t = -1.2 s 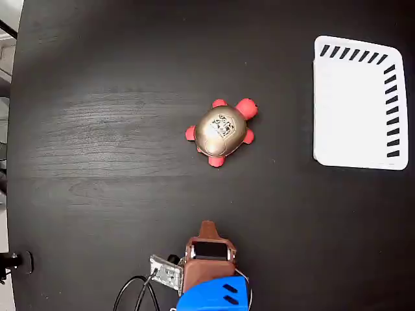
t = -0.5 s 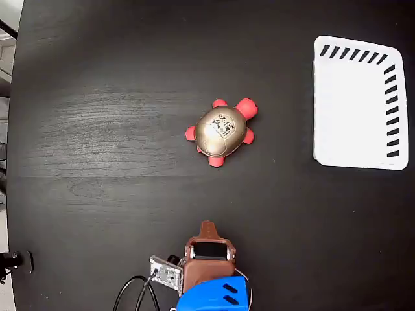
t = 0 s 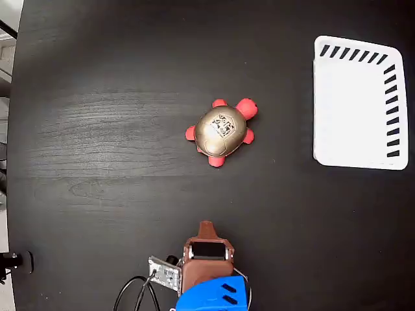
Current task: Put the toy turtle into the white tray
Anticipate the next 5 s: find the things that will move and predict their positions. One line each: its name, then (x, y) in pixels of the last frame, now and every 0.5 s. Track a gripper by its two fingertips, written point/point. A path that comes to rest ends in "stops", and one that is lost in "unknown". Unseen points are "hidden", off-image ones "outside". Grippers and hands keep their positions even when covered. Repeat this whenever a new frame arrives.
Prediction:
red toy turtle with gold shell: (221, 132) (221, 132) (221, 132) (221, 132) (221, 132) (221, 132) (221, 132) (221, 130) (223, 133) (238, 136) (269, 130)
brown gripper on blue arm: (206, 222)/(206, 225) (200, 208)/(200, 212) (209, 183)/(210, 189) (211, 148)/(216, 160) (209, 111)/(233, 148) (214, 105)/(241, 147) (207, 108)/(237, 150) (207, 112)/(235, 150) (211, 115)/(235, 152) (229, 115)/(247, 158) (265, 107)/(270, 154)

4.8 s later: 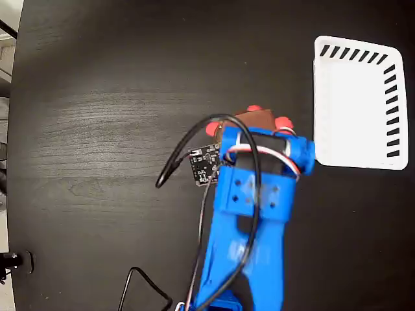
red toy turtle with gold shell: (248, 137) (300, 119) (335, 105) (362, 99) (364, 105) (362, 103) (354, 97) (349, 95) stops
brown gripper on blue arm: (239, 116)/(254, 161) (303, 95)/(294, 144) (342, 82)/(325, 130) (372, 79)/(349, 121) (376, 85)/(351, 125) (379, 80)/(349, 125) (379, 76)/(348, 124) (361, 77)/(336, 121) (286, 73)/(279, 104) (201, 103)/(201, 113) (208, 178)/(208, 183)

